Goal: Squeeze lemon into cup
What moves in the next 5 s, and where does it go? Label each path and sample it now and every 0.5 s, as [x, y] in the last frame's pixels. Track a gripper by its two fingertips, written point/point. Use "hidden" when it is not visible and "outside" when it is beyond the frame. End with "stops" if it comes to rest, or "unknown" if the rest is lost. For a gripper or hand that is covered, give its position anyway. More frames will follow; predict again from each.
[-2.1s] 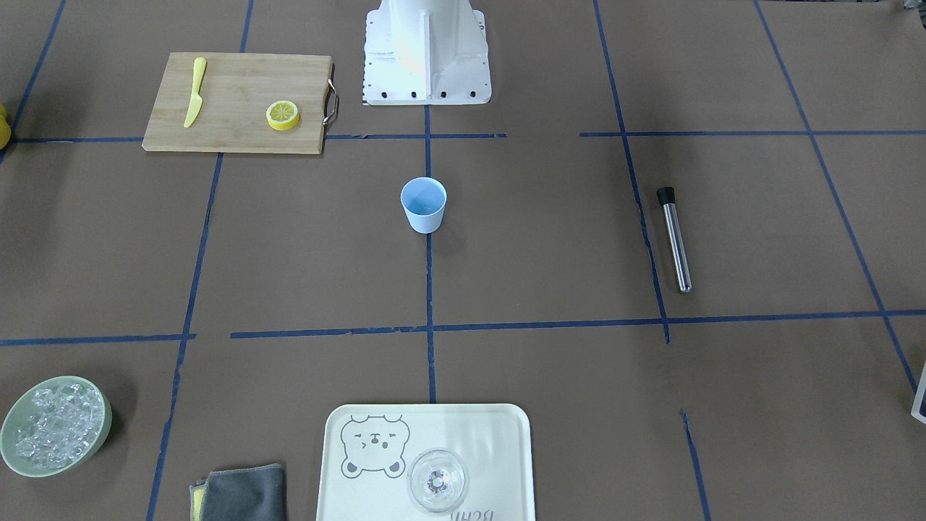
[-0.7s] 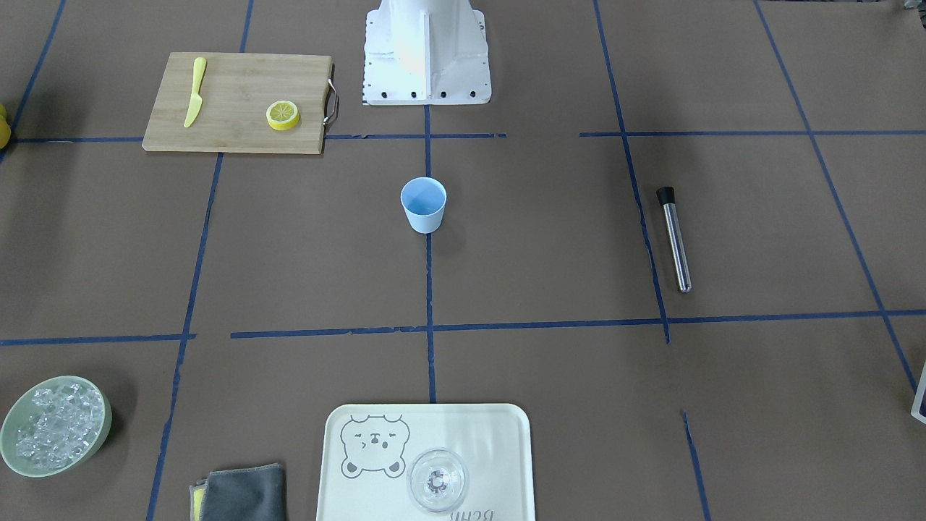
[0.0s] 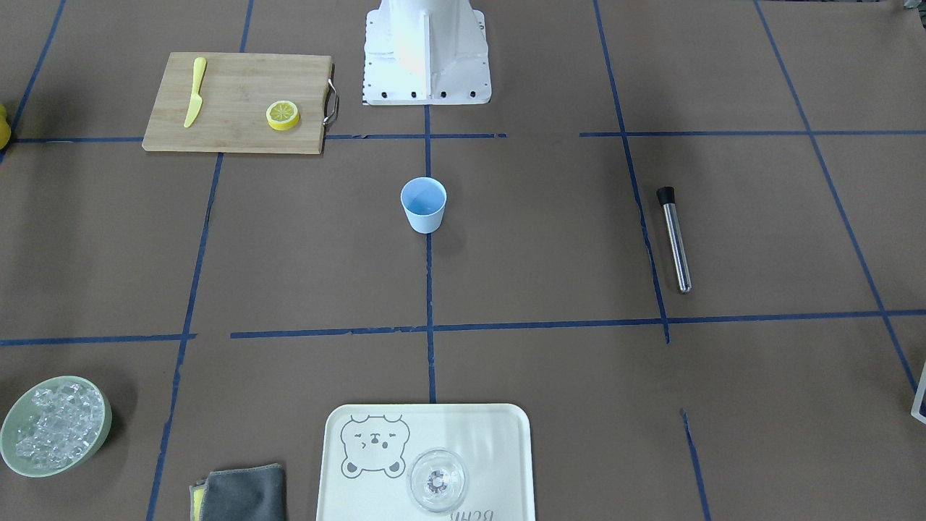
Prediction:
robot's right gripper: outside [16, 161]/outside [174, 128]/[118, 143] [254, 113]/[203, 121] [291, 115]/[243, 120] [298, 113]/[252, 119] [300, 114]/[256, 119] [309, 121]/[266, 126] [306, 123]/[264, 127] [304, 120]/[264, 124] [304, 114]/[267, 118]

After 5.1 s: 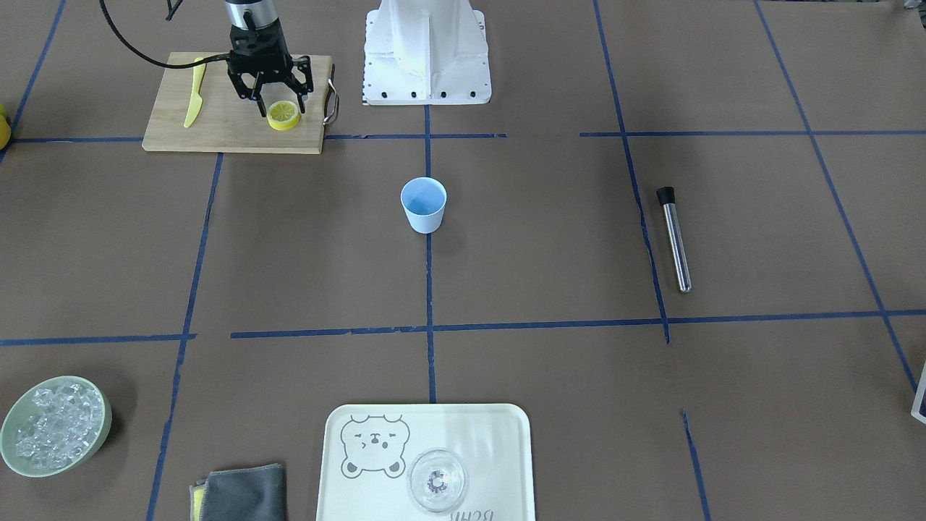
yellow lemon half: [284, 116] [284, 116] [284, 116] [284, 116] [283, 115] [282, 114] [284, 111] [286, 107] [289, 111] [315, 126] [363, 147]
robot's right gripper: [303, 113]/[267, 117] [301, 110]/[262, 113] [302, 113]/[262, 116] [301, 115]/[263, 118] [299, 117]/[267, 119] [299, 116]/[268, 119] [304, 110]/[273, 113] [304, 112]/[278, 114] [307, 121]/[280, 123] [326, 129]/[298, 131] [374, 155]/[344, 155]

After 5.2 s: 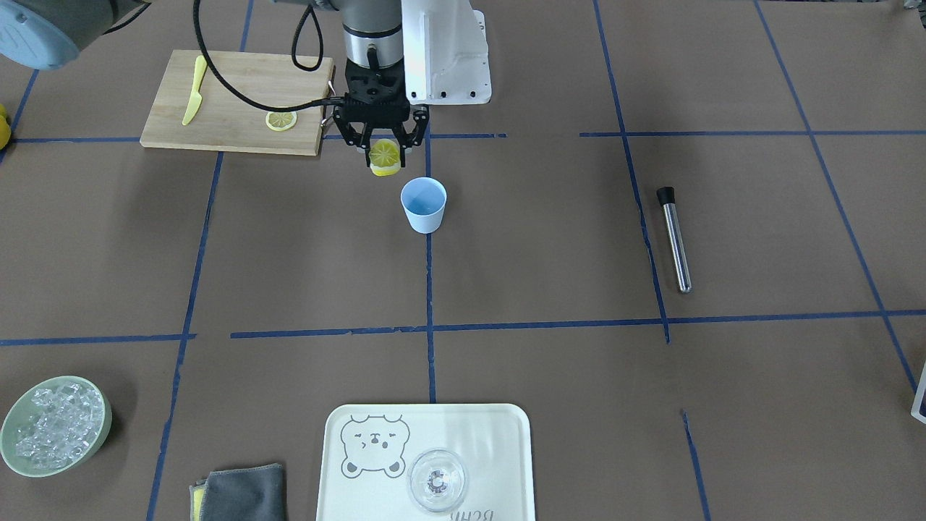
yellow lemon half: [385, 156] [399, 165] [414, 174] [421, 179] [422, 184] [423, 194] [424, 205] stops
robot's left gripper: outside outside outside outside outside outside outside outside [910, 237]/[847, 205] [800, 252]/[747, 232] [737, 265]/[697, 258]
robot's right gripper: [401, 166]/[372, 166] [437, 184]/[407, 183] [435, 188]/[407, 188] [431, 189]/[411, 189] [441, 187]/[402, 186] [448, 184]/[396, 183] [409, 210]/[350, 216] [264, 259]/[196, 275] [63, 273]/outside outside outside

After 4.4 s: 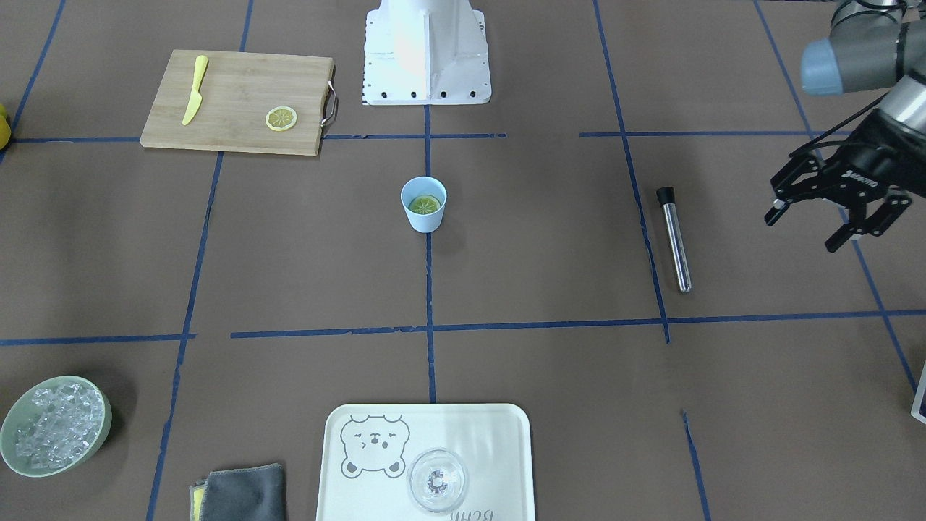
steel muddler with black tip: [674, 239] [674, 239] [674, 239] [674, 239] [675, 239] [677, 240] [678, 240] [673, 237] [665, 231] [607, 226] [552, 220]
robot's left gripper: [821, 249]/[765, 226] [743, 261]/[700, 253] [719, 276]/[684, 273] [719, 281]/[687, 279] [706, 279]/[674, 276] [698, 276]/[667, 273] [694, 275]/[666, 272] [684, 273]/[669, 271] [660, 265]/[644, 261] [598, 255]/[583, 244] [543, 232]/[529, 216]

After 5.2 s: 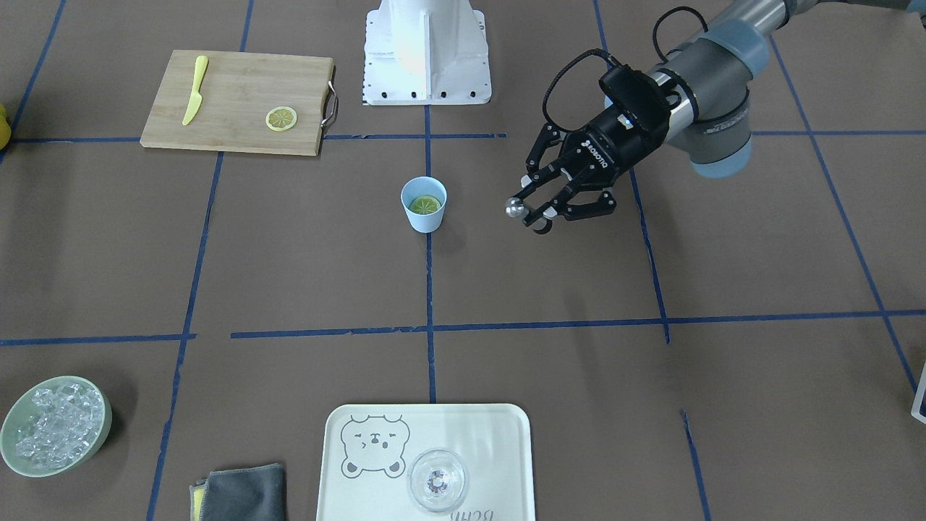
steel muddler with black tip: [528, 217] [485, 198] [442, 178] [410, 166] [413, 178] [414, 181] [415, 179] [426, 179] [463, 188] [553, 211] [643, 235]
robot's left gripper: [499, 210]/[487, 192] [426, 156]/[418, 137] [399, 143]/[393, 126] [402, 158]/[395, 142] [404, 170]/[396, 156] [406, 175]/[398, 161] [409, 170]/[401, 155] [429, 171]/[419, 154] [469, 214]/[457, 196] [535, 262]/[523, 248] [652, 281]/[637, 273]

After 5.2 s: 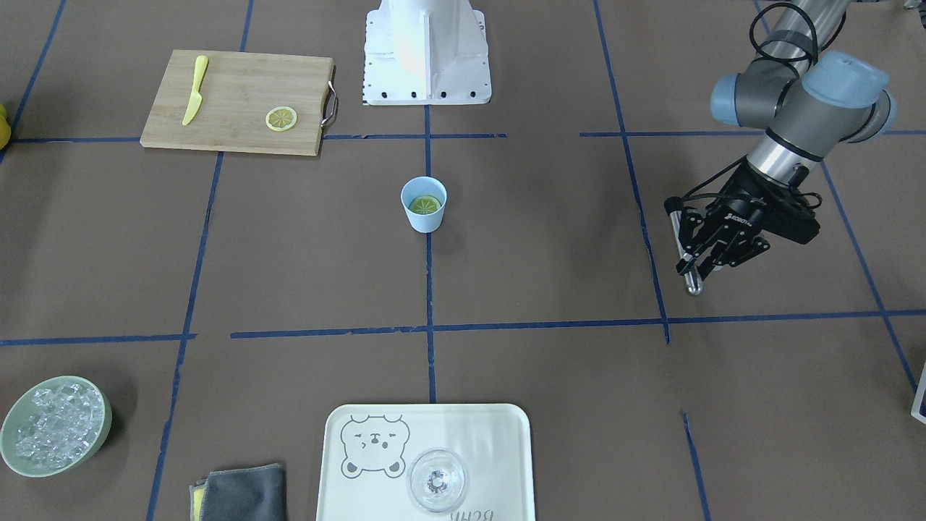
steel muddler with black tip: [684, 246] [720, 242] [723, 246] [723, 252] [703, 244] [694, 240] stops
robot's left gripper: [690, 280]/[676, 274] [739, 274]/[724, 271] [745, 273]/[730, 273] [742, 284]/[726, 284] [710, 276]/[695, 276] [716, 272]/[682, 270] [764, 279]/[709, 270] outside/[870, 260] outside outside outside

